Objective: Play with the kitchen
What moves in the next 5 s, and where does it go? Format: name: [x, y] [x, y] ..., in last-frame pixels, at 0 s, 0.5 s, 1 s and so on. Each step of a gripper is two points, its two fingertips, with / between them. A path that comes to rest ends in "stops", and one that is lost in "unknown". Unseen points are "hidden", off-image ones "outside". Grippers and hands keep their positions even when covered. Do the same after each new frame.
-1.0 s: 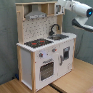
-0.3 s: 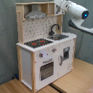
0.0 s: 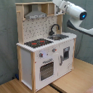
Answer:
gripper: outside/[58, 1] outside/[57, 2] outside/[56, 3] outside/[55, 4] outside/[54, 6] [51, 0]/[54, 7] [52, 1]/[53, 9] [52, 2]/[53, 10] [53, 2]/[53, 10] [54, 1]/[53, 10] [54, 5]/[54, 5]

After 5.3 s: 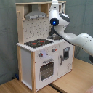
white toy microwave door: [60, 9] [60, 9] [60, 9] [60, 9] [61, 9] [63, 9] [65, 9] [67, 9] [68, 9] [69, 9] [70, 9]
gripper: [53, 6]/[53, 6] [51, 7]/[51, 7] [50, 10]/[50, 10] [54, 10]/[54, 10] [58, 9]/[58, 9] [62, 9]/[62, 9] [65, 10]/[65, 10] [66, 10]/[66, 10] [67, 11]/[67, 11] [69, 12]/[69, 12] [70, 12]/[70, 12]

